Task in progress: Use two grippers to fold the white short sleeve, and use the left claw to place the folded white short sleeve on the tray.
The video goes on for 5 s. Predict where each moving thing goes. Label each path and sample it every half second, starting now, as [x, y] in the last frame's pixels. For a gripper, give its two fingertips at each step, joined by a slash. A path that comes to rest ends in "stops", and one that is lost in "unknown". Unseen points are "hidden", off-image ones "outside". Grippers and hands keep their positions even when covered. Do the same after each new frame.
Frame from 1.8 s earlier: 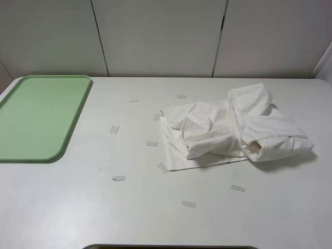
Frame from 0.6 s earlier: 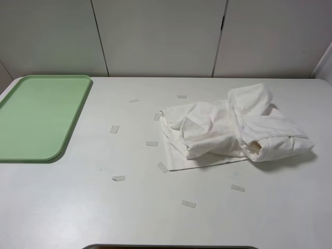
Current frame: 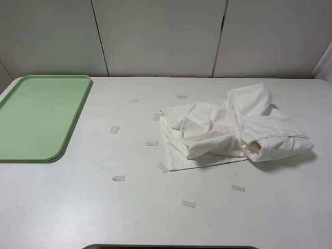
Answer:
white short-sleeve shirt: [233, 130] [233, 130] [233, 130] [233, 130] [233, 130] [233, 130] [233, 130] [229, 129] [222, 129] [202, 127] [177, 124]
black robot gripper: outside outside [27, 84]/[72, 81] [97, 106]/[141, 104] [139, 120]/[179, 117] [156, 129]/[193, 126] [163, 137]/[199, 135] [164, 134]/[188, 133] [164, 127]/[172, 127] [158, 112]/[162, 112] [149, 94]/[153, 94]

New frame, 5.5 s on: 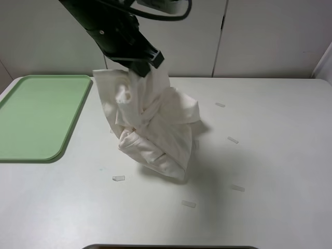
white short-sleeve shirt: [151, 121] [160, 132] [168, 142] [168, 141] [168, 141] [168, 143] [169, 146] [168, 147] [153, 138] [118, 123] [84, 116]
black robot gripper: [141, 75]/[145, 76] [170, 114]/[175, 116] [172, 128]/[207, 150] [178, 87]/[220, 114] [134, 82]/[173, 103] [122, 102]/[157, 120] [127, 129]/[158, 146] [137, 137]/[161, 148] [136, 134]/[140, 136] [101, 116]/[105, 118] [67, 110]/[71, 111]

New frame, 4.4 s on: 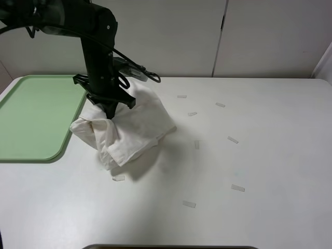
white short-sleeve shirt: [125, 125] [91, 118] [53, 111] [46, 112] [39, 113] [32, 115] stops
black robot gripper: [107, 117]/[111, 119] [74, 111]/[79, 112] [36, 106]/[40, 108] [24, 93]/[34, 98] [12, 79]/[28, 87] [0, 65]/[22, 77] [0, 37]/[26, 49] [0, 20]/[19, 30] outside outside outside

